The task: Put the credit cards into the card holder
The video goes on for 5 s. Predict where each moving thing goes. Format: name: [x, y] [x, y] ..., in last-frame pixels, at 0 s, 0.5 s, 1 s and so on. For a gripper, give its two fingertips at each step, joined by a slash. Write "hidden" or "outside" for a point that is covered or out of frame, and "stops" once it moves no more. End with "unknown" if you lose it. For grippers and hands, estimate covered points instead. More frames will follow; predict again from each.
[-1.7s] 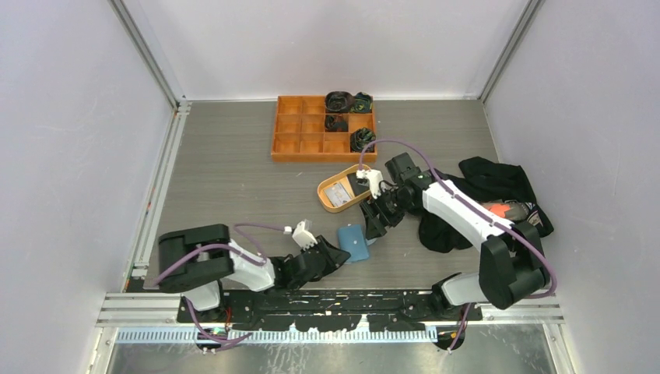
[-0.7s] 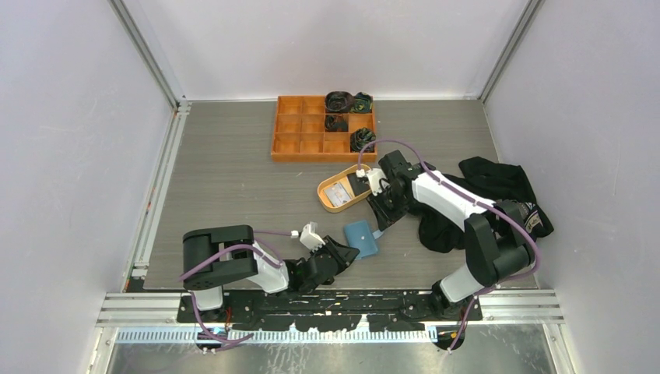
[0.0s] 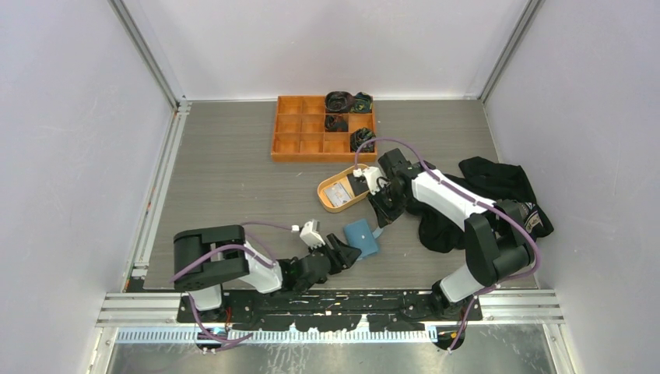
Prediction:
robot's left gripper: [348, 252]/[359, 248] [328, 236]/[346, 239] [322, 239]/[339, 243] [338, 239]/[347, 240] [344, 238]/[347, 238] stops
robot's right gripper: [380, 225]/[380, 225] [373, 224]/[373, 224] [358, 228]/[358, 228] [359, 229]/[359, 229] [360, 231]/[360, 231] [366, 228]/[367, 226] [367, 227]/[369, 224] [367, 226]/[368, 224] [366, 224]/[366, 224] [366, 223]/[366, 223] [365, 234]/[365, 234]

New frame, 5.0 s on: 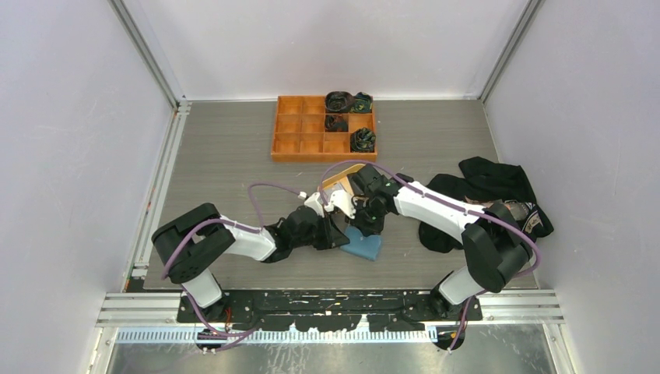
blue card holder: [362, 243] [363, 248] [363, 252] [364, 256] [365, 260] [365, 262] stops
robot's left gripper: [346, 241]/[348, 241] [347, 245]/[349, 245] [346, 252]/[349, 252] [349, 255]/[351, 255] stops
robot's right gripper: [365, 234]/[365, 234] [363, 238]/[363, 238] [365, 246]/[365, 246] [366, 250]/[366, 250] [365, 252]/[365, 251] [364, 254]/[364, 254] [365, 256]/[365, 256] [366, 257]/[366, 257] stops

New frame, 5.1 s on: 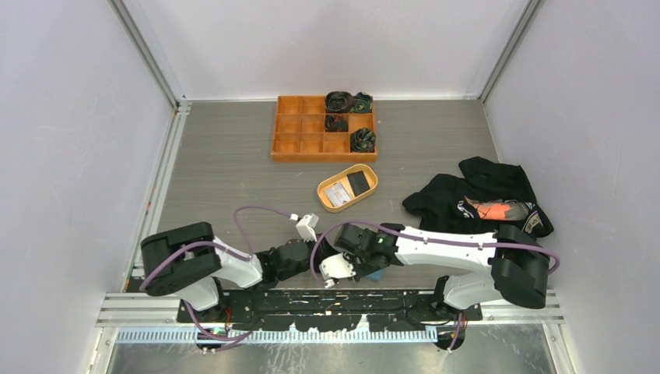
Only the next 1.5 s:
blue card holder: [366, 266] [364, 264] [354, 253] [336, 231]
robot's left gripper: [345, 256]/[347, 256] [315, 239]/[328, 244] [287, 239]/[303, 247] [270, 224]/[294, 233]
robot's right gripper: [369, 264]/[366, 259] [379, 274]/[371, 253] [386, 281]/[385, 280] [358, 230]/[364, 198]

